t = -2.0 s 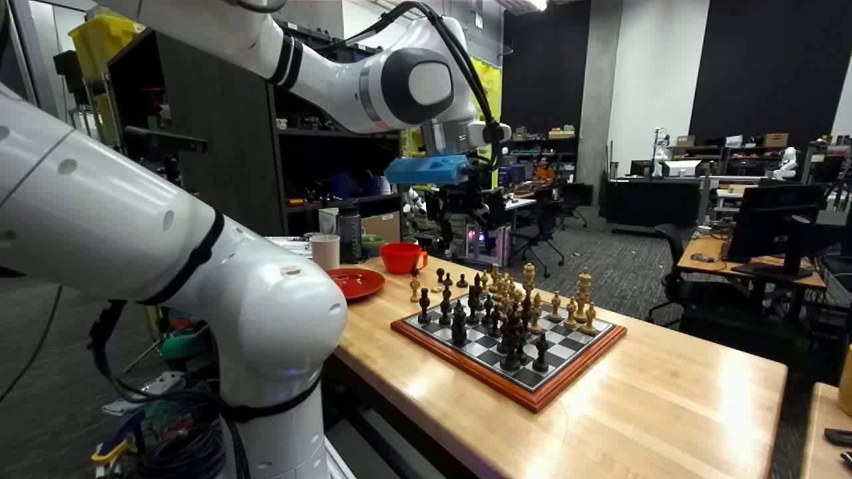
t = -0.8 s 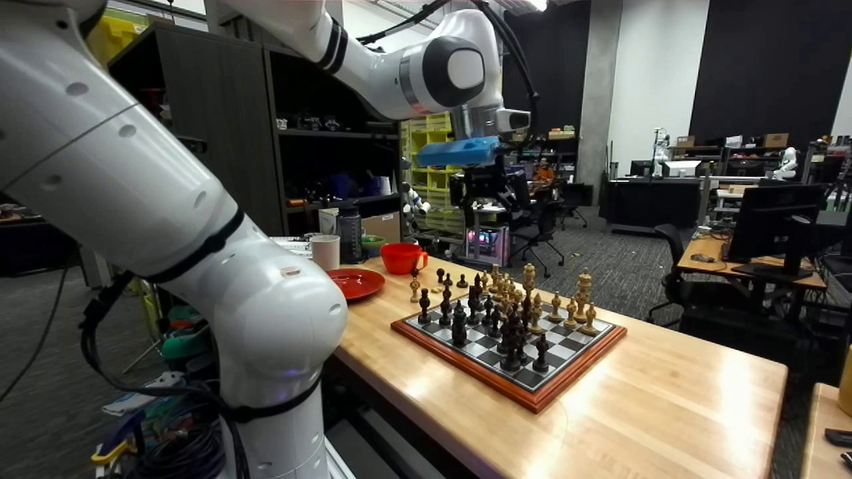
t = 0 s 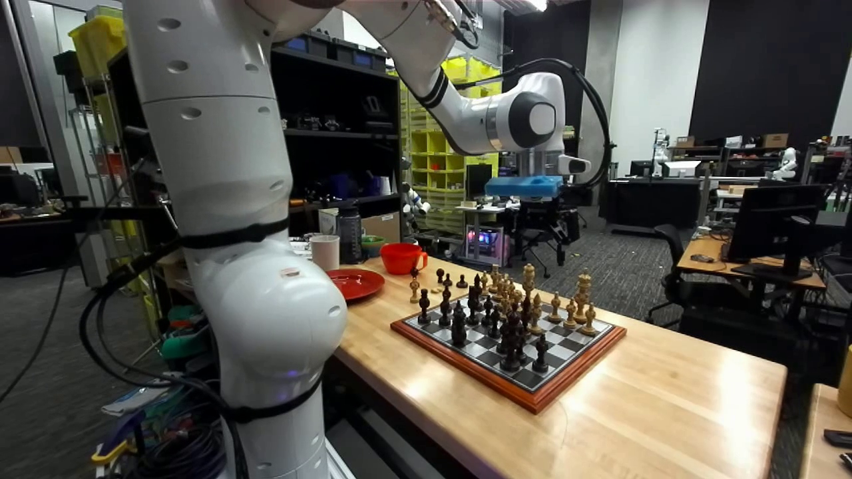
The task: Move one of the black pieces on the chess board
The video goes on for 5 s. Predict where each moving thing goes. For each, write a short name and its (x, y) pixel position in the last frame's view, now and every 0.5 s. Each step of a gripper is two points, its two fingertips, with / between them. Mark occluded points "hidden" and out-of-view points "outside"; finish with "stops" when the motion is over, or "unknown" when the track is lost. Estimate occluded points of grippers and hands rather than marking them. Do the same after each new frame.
gripper: (559, 262)/(520, 256) (559, 270)/(520, 263) (554, 273)/(516, 266) (549, 281)/(512, 273) (547, 282)/(510, 274) (537, 277)/(500, 272) (531, 277)/(494, 272) (528, 276)/(492, 272) (524, 276)/(487, 272) (521, 278)/(485, 273) (515, 277)/(479, 273)

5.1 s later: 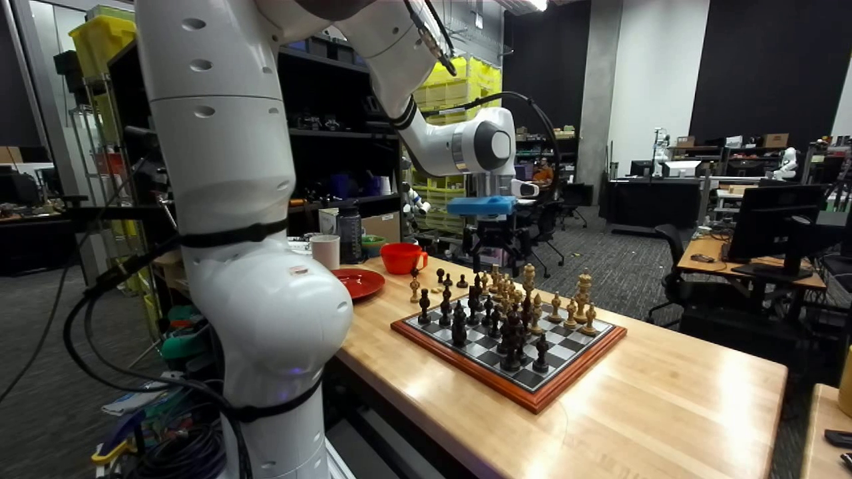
gripper: (514, 278)/(478, 274) (512, 281)/(477, 275) (514, 285)/(480, 277) (517, 292)/(484, 283) (512, 293)/(481, 282) (513, 296)/(483, 284) (506, 301)/(481, 289) (502, 306)/(481, 295) (493, 307)/(486, 303) stops

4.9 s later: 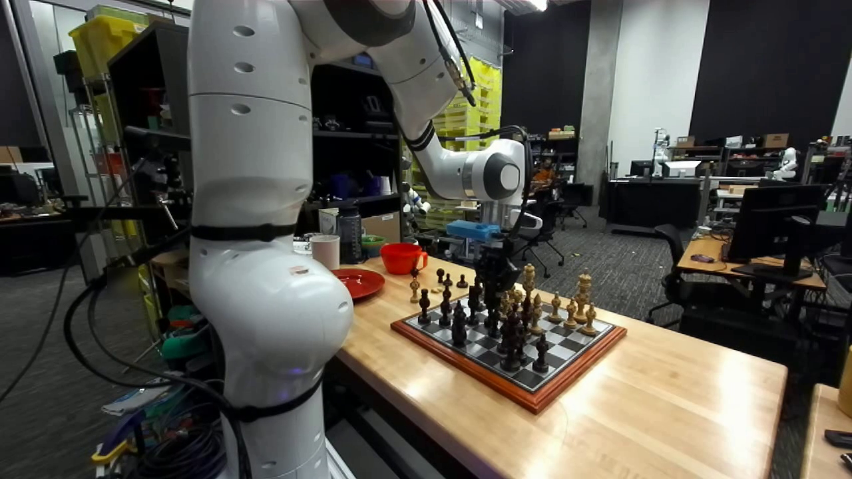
black chess pawn: (489, 311) (496, 306) (503, 302) (510, 305) (514, 307) stops
gripper: (495, 307)/(488, 304) (501, 305)/(494, 302) (509, 300)/(502, 297) (515, 301)/(509, 298) (519, 301)/(512, 299) (522, 304)/(515, 302) (524, 305)/(516, 302) (530, 302)/(514, 297) (529, 298)/(518, 295) (523, 270)/(498, 266) (482, 245)/(449, 241)

